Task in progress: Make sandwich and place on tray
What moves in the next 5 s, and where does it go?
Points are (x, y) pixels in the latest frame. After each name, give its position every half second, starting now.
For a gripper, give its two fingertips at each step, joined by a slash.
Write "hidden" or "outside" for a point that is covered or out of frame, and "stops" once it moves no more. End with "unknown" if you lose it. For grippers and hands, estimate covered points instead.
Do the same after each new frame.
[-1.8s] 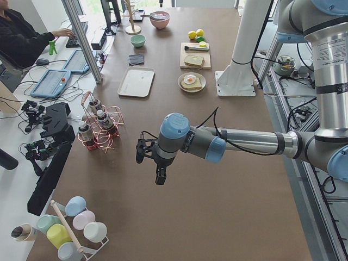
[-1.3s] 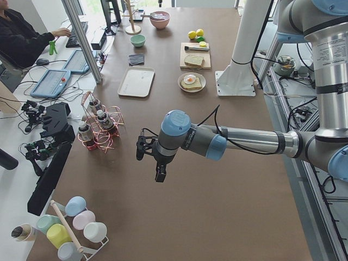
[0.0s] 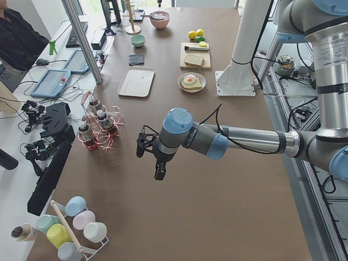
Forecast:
robot's left gripper: (157, 178)/(158, 159) (157, 179)/(158, 159) (157, 175)/(159, 156) (157, 171)/(159, 152) (157, 171)/(160, 152) (157, 171)/(160, 152) (157, 170)/(160, 151) (156, 169)/(159, 150) (154, 164)/(158, 146) (154, 161)/(157, 143) (155, 161)/(157, 143)
robot's right gripper: (160, 7)/(159, 3) (162, 7)/(161, 3) (162, 7)/(161, 3) (164, 7)/(163, 3) (167, 6)/(166, 2) (167, 5)/(166, 1) (168, 5)/(166, 1) (168, 5)/(167, 1) (165, 9)/(164, 6) (167, 23)/(166, 19) (176, 42)/(175, 38)

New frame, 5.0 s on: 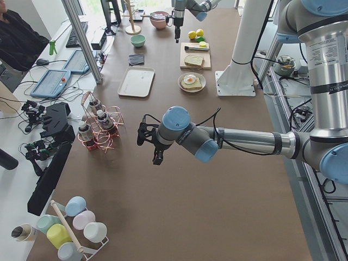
top bread slice: (194, 60) (194, 60) (194, 60) (194, 60) (194, 60) (194, 60) (192, 59) (189, 55) (191, 65) (193, 76) (192, 79)
robot's right gripper: (176, 42)/(175, 39) (187, 51)/(187, 47) (193, 56)/(193, 52) (194, 57)/(194, 54) (195, 59)/(195, 55) (195, 59)/(195, 58) (193, 56)/(193, 55) (190, 51)/(190, 51) (192, 65)/(192, 65) (195, 73)/(195, 73) (194, 75)/(194, 75)

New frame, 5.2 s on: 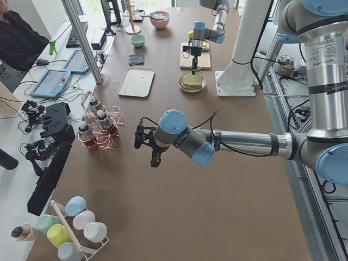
top bread slice: (192, 79) (192, 79) (192, 79) (192, 79) (192, 79) (192, 79) (192, 79) (192, 79) (191, 78) (190, 77) (186, 76)
robot's left gripper: (153, 163)/(155, 145) (153, 162)/(155, 144) (158, 145)/(158, 128) (169, 124)/(168, 109) (180, 111)/(179, 98) (185, 102)/(184, 90) (187, 92)/(186, 81) (190, 93)/(189, 84) (193, 94)/(192, 87) (193, 92)/(192, 89) (191, 87)/(191, 87)
robot's right gripper: (193, 75)/(193, 75) (190, 72)/(189, 71) (184, 63)/(184, 62) (175, 52)/(176, 50) (173, 50)/(175, 48) (172, 50)/(174, 48) (172, 50)/(174, 48) (172, 51)/(174, 49) stops

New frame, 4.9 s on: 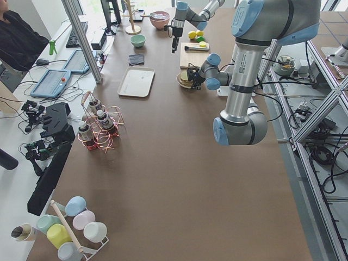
top bread slice: (190, 77) (173, 73) (156, 69) (144, 69) (134, 76) stops
round white plate: (190, 80) (173, 76) (157, 72) (145, 73) (135, 79) stops
bottom bread slice: (190, 81) (173, 77) (157, 73) (145, 73) (135, 80) (133, 81) (134, 81) (134, 82) hidden hidden hidden
robot's left gripper: (192, 89)/(191, 89) (184, 82)/(184, 82) (164, 81)/(164, 81) (145, 82)/(144, 82) (140, 88)/(140, 88) (139, 89)/(139, 87) (139, 93)/(134, 83) (149, 92)/(145, 81) (151, 93)/(149, 83) (139, 109)/(141, 98) (138, 139)/(143, 123)
robot's right gripper: (173, 54)/(175, 51) (173, 53)/(175, 51) (174, 48)/(176, 45) (174, 44)/(175, 42) (173, 44)/(174, 42) (172, 44)/(173, 42) (171, 44)/(172, 42) (168, 41)/(169, 38) (164, 32)/(164, 27) (166, 18)/(164, 12) (170, 8)/(168, 4)

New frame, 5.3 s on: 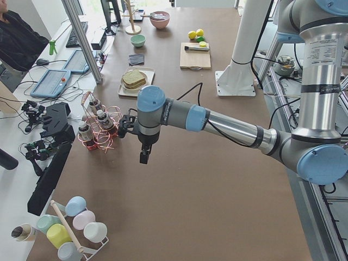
robot's left gripper: (145, 162)/(150, 144) (158, 186)/(161, 166) (163, 193)/(165, 173) (165, 195)/(167, 175) (166, 196)/(168, 175) (165, 194)/(167, 174) (163, 193)/(166, 172) (162, 191)/(165, 171) (160, 189)/(164, 169) stops

